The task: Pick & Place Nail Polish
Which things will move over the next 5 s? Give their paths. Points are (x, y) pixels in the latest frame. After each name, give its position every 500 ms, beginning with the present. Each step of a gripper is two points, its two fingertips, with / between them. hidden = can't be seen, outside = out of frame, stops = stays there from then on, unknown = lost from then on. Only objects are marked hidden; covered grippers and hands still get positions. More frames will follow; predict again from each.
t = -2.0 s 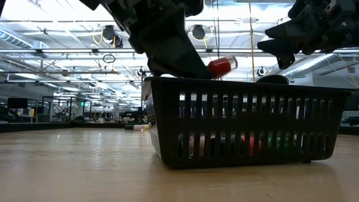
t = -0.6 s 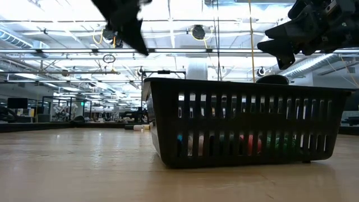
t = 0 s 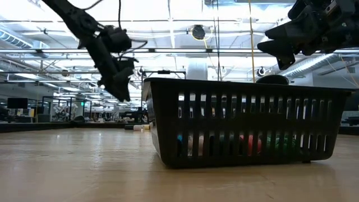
pale pink nail polish bottle: (135, 127) (135, 127) (135, 127) (135, 127) (135, 127) (136, 127) (137, 124) (149, 76) (137, 36) (141, 55) (144, 59)
robot's left gripper: (126, 102)/(131, 102) (130, 126)/(132, 127) (132, 132)/(132, 132) (131, 132)/(132, 133) (131, 133)/(132, 133) (129, 134)/(129, 134) (132, 132)/(132, 132) (150, 75)/(149, 76) (128, 31)/(127, 32) (137, 62)/(136, 64) (147, 61)/(147, 63)

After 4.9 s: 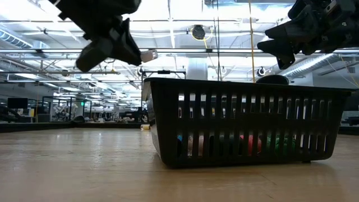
pale pink nail polish bottle: (145, 57) (142, 67) (140, 74) hidden hidden hidden (139, 24) (140, 32) (136, 48) (132, 63) (129, 73)
robot's left gripper: (142, 59)/(142, 62) (149, 84)/(149, 85) (128, 60)/(127, 59) outside outside outside (139, 38)/(137, 35) (140, 39)/(137, 36) (145, 64)/(145, 64) (132, 75)/(133, 76) (129, 75)/(130, 77)

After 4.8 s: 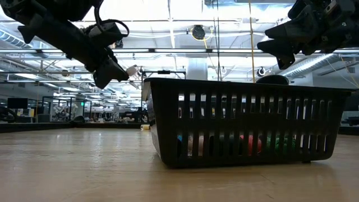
pale pink nail polish bottle: (130, 72) (129, 74) (129, 77) (131, 78) (142, 74) hidden hidden hidden (186, 53) (185, 48) (186, 40)
robot's left gripper: (129, 75)/(130, 76) (131, 79)/(132, 80) (129, 82)/(130, 84) (135, 82)/(136, 83) (132, 78)/(133, 79) (149, 49)/(151, 48) outside outside (168, 41)/(164, 35) (175, 63)/(172, 58) (174, 52)/(170, 46)

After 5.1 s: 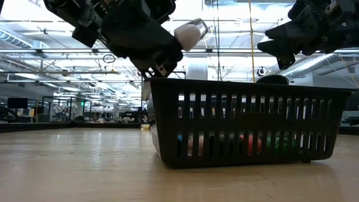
robot's left gripper: (174, 53)/(169, 45) (191, 64)/(178, 38) (160, 50)/(166, 49) (152, 82)/(160, 81) (156, 117)/(161, 119) (152, 122)/(155, 124) (146, 132)/(149, 134) (140, 134)/(141, 135) (147, 118)/(148, 119) (179, 46)/(179, 46) (157, 65)/(157, 65)

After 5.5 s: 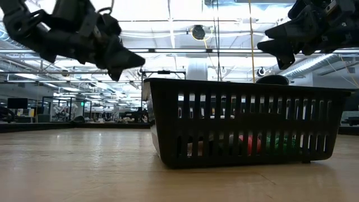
robot's left gripper: (146, 61)/(146, 61) (144, 53)/(143, 53) (143, 62)/(143, 62) (143, 71)/(143, 70) (142, 74)/(142, 73) (140, 83)/(140, 82) stops
robot's right gripper: (264, 34)/(257, 45) (261, 25)/(255, 36) outside outside/(312, 18) outside outside outside (309, 43)/(306, 43) outside outside outside

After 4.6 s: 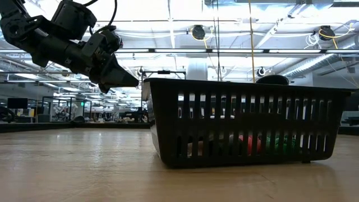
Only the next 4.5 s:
pale yellow nail polish bottle: hidden hidden hidden hidden hidden (218, 35) hidden (214, 20) (218, 30) hidden
robot's right gripper: outside outside outside outside/(248, 1) (227, 1)/(228, 3) (220, 43)/(220, 45) outside (212, 31)/(213, 32) (219, 39)/(218, 43) outside

